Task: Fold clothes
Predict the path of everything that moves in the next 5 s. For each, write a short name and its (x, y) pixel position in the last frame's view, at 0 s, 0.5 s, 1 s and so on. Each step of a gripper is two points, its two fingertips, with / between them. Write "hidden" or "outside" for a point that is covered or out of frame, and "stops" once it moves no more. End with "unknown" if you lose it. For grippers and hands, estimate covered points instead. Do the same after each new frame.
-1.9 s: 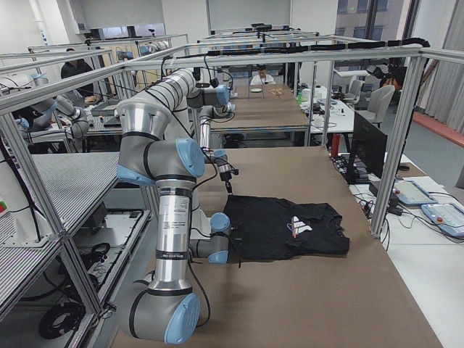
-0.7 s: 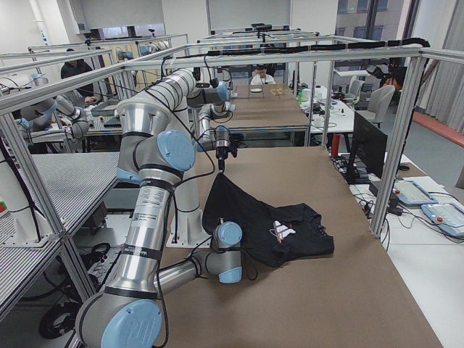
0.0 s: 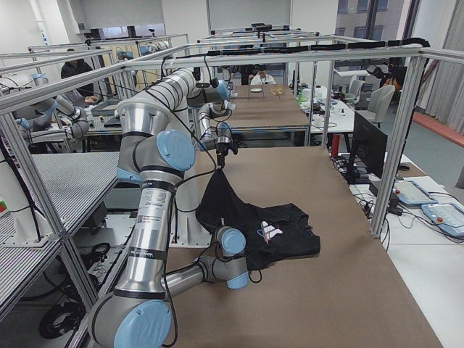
black t-shirt: (253, 227) (262, 227) (271, 226) (278, 227) (281, 227) (285, 227) (287, 227) (288, 229) (288, 233) stops
left gripper: (238, 258)/(239, 257) (257, 253)/(258, 252) (275, 247)/(277, 246) (292, 243)/(293, 243) (302, 245)/(303, 245) (310, 251)/(311, 250) (314, 248)/(315, 247) (312, 246)/(314, 245) (307, 246)/(311, 244) (297, 251)/(301, 248) (284, 258)/(288, 255)
right gripper: (220, 169)/(222, 169) (238, 170)/(240, 169) (256, 171)/(258, 170) (272, 172)/(274, 172) (282, 175)/(283, 174) (289, 177)/(290, 176) (292, 177)/(293, 176) (293, 177)/(295, 176) (294, 177)/(298, 176) stops

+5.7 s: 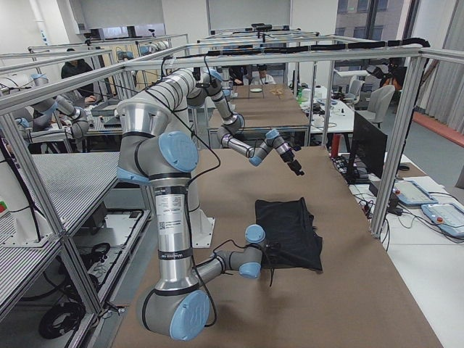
black t-shirt: (289, 235) (284, 235) (279, 235) (271, 235) (264, 237) stops
left gripper: (265, 268)/(268, 265) (257, 262)/(259, 260) (249, 256)/(251, 255) (237, 251)/(239, 250) (234, 248)/(237, 246) (253, 247)/(256, 245) (266, 247)/(270, 245) (266, 250)/(270, 248) (266, 252)/(270, 250) stops
right gripper: (298, 175)/(304, 174) (299, 175)/(304, 174) (299, 175)/(304, 173) (299, 175)/(304, 173) (295, 177)/(300, 175) (285, 181)/(290, 180) (274, 186)/(280, 185) (265, 191)/(270, 192) (259, 197)/(263, 198) stops

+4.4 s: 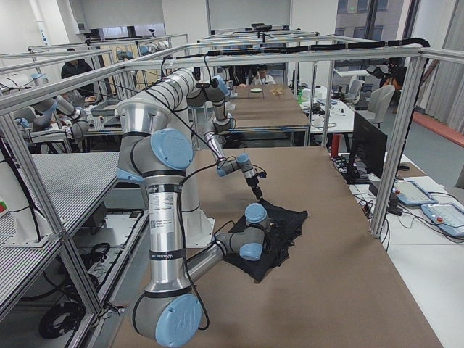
black t-shirt: (264, 237) (264, 237) (264, 237) (269, 236) (279, 234) (291, 233) (299, 233) stops
left gripper: (266, 252)/(270, 251) (267, 253)/(269, 252) (267, 254)/(269, 253) (267, 253)/(268, 253) (265, 253)/(267, 252) (265, 252)/(266, 252) (264, 249)/(266, 248) (263, 244)/(266, 242) (263, 238)/(267, 236) (256, 242)/(260, 240) (249, 248)/(253, 246)
right gripper: (260, 200)/(262, 201) (259, 199)/(262, 200) (259, 199)/(261, 198) (271, 199)/(273, 198) (292, 200)/(293, 199) (314, 201)/(315, 200) (327, 200)/(329, 199) (331, 196)/(334, 195) (335, 193)/(338, 191) stops

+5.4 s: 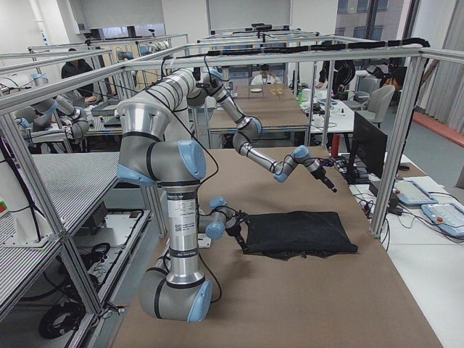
black t-shirt: (299, 234) (299, 234) (299, 234) (300, 234) (301, 234) (294, 238) (287, 242) stops
left gripper: (244, 252)/(248, 249) (244, 251)/(247, 249) (243, 250)/(246, 248) (248, 252)/(251, 250) (253, 253)/(255, 252) (242, 257)/(244, 256) (231, 261)/(233, 259) (242, 258)/(244, 256) (271, 249)/(274, 247) (292, 247)/(295, 245) (306, 248)/(309, 246)

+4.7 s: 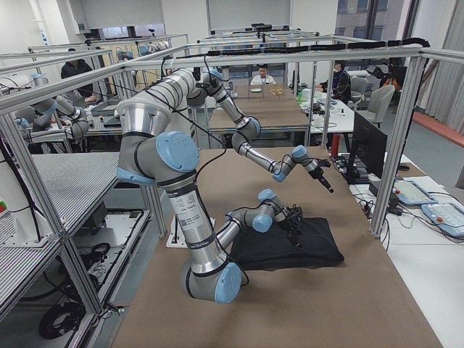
left gripper: (297, 247)/(300, 245) (310, 249)/(314, 247) (321, 251)/(324, 249) (325, 253)/(329, 251) (328, 253)/(331, 251) (335, 262)/(338, 259) (344, 274)/(347, 272) (352, 286)/(356, 284) (345, 271)/(348, 269) (335, 266)/(338, 264) (326, 268)/(329, 267)

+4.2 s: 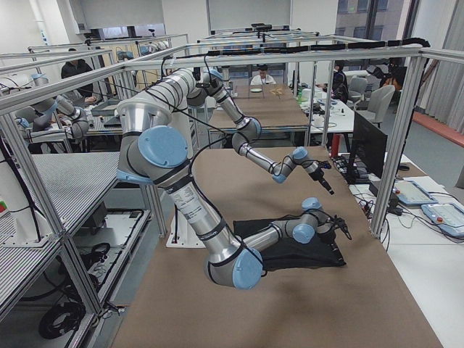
left gripper: (341, 265)/(344, 262) (332, 267)/(335, 265) (323, 269)/(326, 268) (313, 271)/(316, 270) (305, 266)/(309, 265) (297, 260)/(301, 258) (296, 268)/(299, 267) (294, 269)/(297, 268) (291, 263)/(294, 262) (287, 262)/(291, 261) (284, 268)/(287, 267)

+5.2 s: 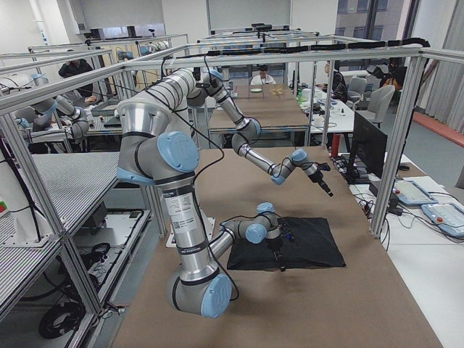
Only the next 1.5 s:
left gripper: (282, 271)/(285, 270) (288, 263)/(292, 262) (295, 254)/(298, 253) (301, 245)/(305, 244)

